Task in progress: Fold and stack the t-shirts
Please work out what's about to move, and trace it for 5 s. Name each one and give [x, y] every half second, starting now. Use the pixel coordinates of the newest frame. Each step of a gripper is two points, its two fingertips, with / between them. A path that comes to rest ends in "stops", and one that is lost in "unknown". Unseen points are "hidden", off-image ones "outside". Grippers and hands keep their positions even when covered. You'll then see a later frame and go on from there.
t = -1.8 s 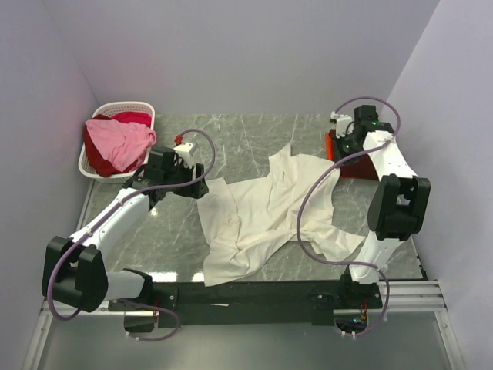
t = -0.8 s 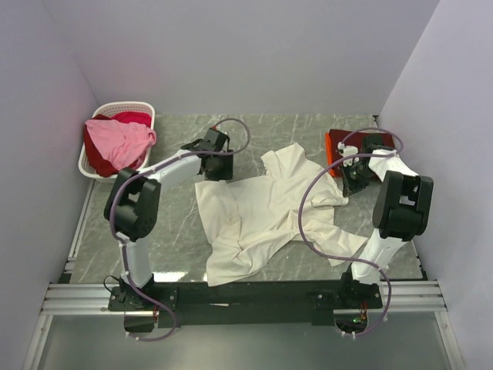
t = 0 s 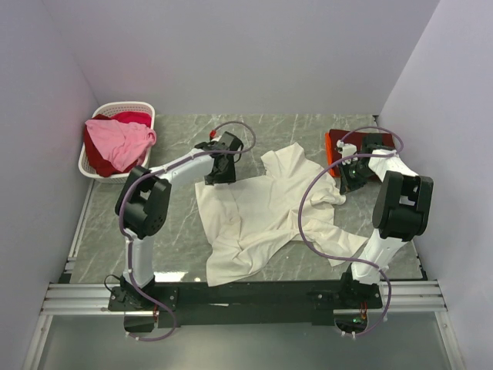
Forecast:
robot's left gripper: [215, 184]/[228, 183] [220, 190]/[230, 190] [215, 192]/[216, 192] [180, 194]/[180, 194] [146, 197]/[165, 183] [159, 194]/[175, 186] [162, 194]/[179, 187] stops
robot's right gripper: [341, 193]/[341, 193] [341, 193]/[341, 193] [341, 193]/[341, 193] [345, 193]/[345, 193] [348, 194]/[348, 194] [358, 204]/[363, 203] [328, 149]/[334, 146] [304, 140]/[313, 140] [295, 144]/[303, 143] [297, 145]/[302, 144] [296, 146]/[296, 146]

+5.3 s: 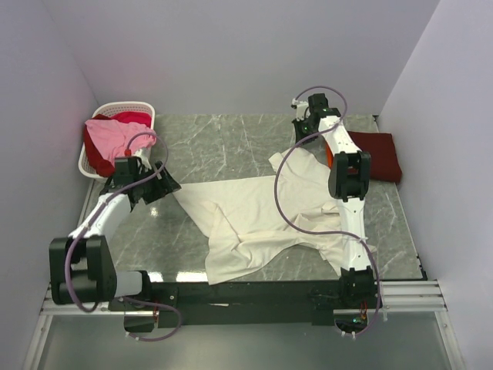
white t-shirt: [273, 215] [273, 215] [273, 215] [272, 214] [265, 198] [254, 146] [253, 152] [253, 203] [248, 229] [240, 218] [263, 200]
robot's left gripper: [165, 194]/[180, 187] [169, 191]/[179, 185] [164, 188]/[173, 184] [168, 188]/[170, 187] [166, 169]/[166, 169] [124, 94]/[124, 94] [52, 98]/[52, 98] [121, 115]/[121, 115] [162, 156]/[162, 156] [153, 148]/[153, 148] [127, 102]/[127, 102]
robot's right gripper: [296, 146]/[296, 146] [297, 137]/[297, 137] [297, 142]/[297, 142] [298, 141]/[298, 141] [305, 130]/[305, 130] [357, 70]/[357, 70] outside [412, 72]/[412, 72] [298, 115]/[298, 115] [291, 105]/[291, 105] [343, 60]/[343, 60]

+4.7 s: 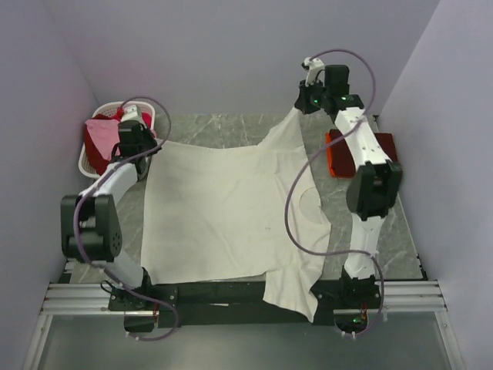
white t-shirt: [238, 214] [280, 191] [265, 205] [248, 224] [245, 224] [244, 216] [243, 217] [241, 218] [241, 220] [241, 224] [241, 227]
robot's left gripper: [155, 141]/[155, 141] [94, 110]/[94, 110] [79, 121]/[79, 121] [159, 156]/[159, 156] [161, 161]/[161, 161] [157, 145]/[157, 145] [157, 146]/[157, 146] [150, 150]/[150, 150] [149, 153]/[149, 153] [149, 157]/[149, 157] [148, 164]/[148, 164]
robot's right gripper: [295, 104]/[295, 104] [429, 81]/[429, 81] [467, 68]/[467, 68] [307, 102]/[307, 102] [288, 132]/[288, 132] [291, 114]/[291, 114] [293, 119]/[293, 119] [298, 135]/[298, 135] [302, 148]/[302, 148] [304, 164]/[304, 164] [304, 168]/[304, 168]

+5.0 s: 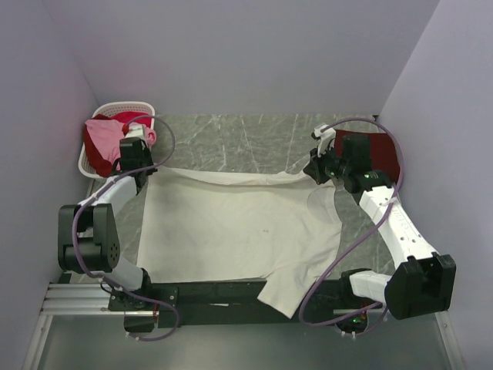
robot's left gripper: [148, 164]/[148, 164] [151, 176]/[151, 176] [134, 184]/[153, 180] [129, 177]/[150, 172] [136, 176]/[156, 173] [140, 175]/[160, 172] [142, 174]/[162, 172] [143, 174]/[163, 172] [143, 174]/[163, 172] [148, 180]/[163, 178] [145, 198]/[155, 188]
robot's right gripper: [304, 169]/[304, 169] [306, 169]/[306, 169] [307, 174]/[307, 174] [306, 186]/[306, 186] [303, 207]/[303, 207] [317, 192]/[327, 187] [321, 181]/[331, 181] [322, 181]/[322, 181] [325, 170]/[326, 170] [327, 168]/[336, 166] [306, 176]/[315, 173]

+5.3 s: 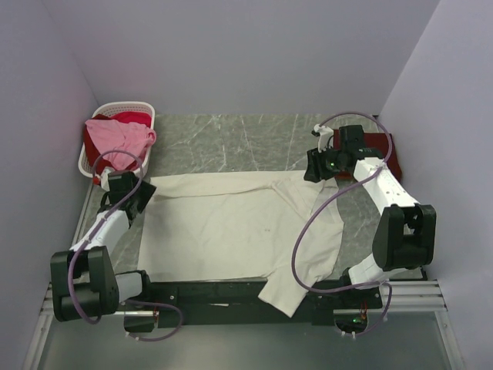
robot's left gripper: [147, 199]/[154, 187] [148, 197]/[153, 185] [153, 199]/[157, 189] [154, 197]/[157, 190] [153, 189]/[153, 189] [151, 184]/[151, 184] [135, 203]/[146, 187] [124, 173]/[143, 160] [130, 184]/[151, 176] stops
robot's right gripper: [305, 178]/[313, 175] [304, 177]/[312, 174] [304, 177]/[312, 174] [304, 177]/[312, 174] [304, 177]/[312, 174] [304, 177]/[312, 174] [297, 189]/[304, 183] [284, 189]/[291, 183] [281, 184]/[286, 180] [283, 184]/[283, 184] [266, 212]/[269, 208]

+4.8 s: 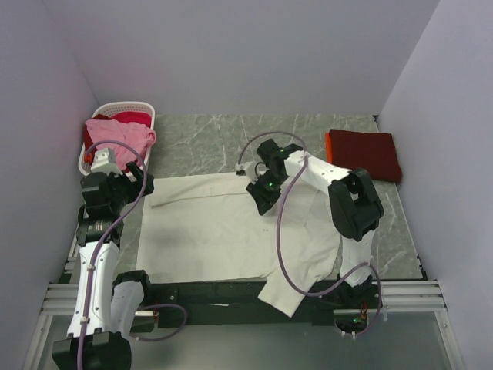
robot's left gripper: [130, 183]/[151, 176] [144, 185]/[160, 179] [144, 187]/[155, 182] [140, 190]/[151, 184] [139, 197]/[149, 190] [148, 201]/[155, 195] [151, 202]/[156, 198] [154, 196]/[154, 196] [150, 191]/[150, 191] [145, 193]/[148, 191] [120, 169]/[133, 161]
robot's right gripper: [261, 213]/[263, 210] [309, 162]/[315, 159] [315, 170]/[322, 168] [315, 181]/[322, 181] [313, 177]/[320, 178] [313, 176]/[320, 177] [313, 176]/[320, 176] [315, 176]/[318, 176] [317, 177]/[317, 177] [318, 177]/[318, 177] [318, 159]/[324, 157]

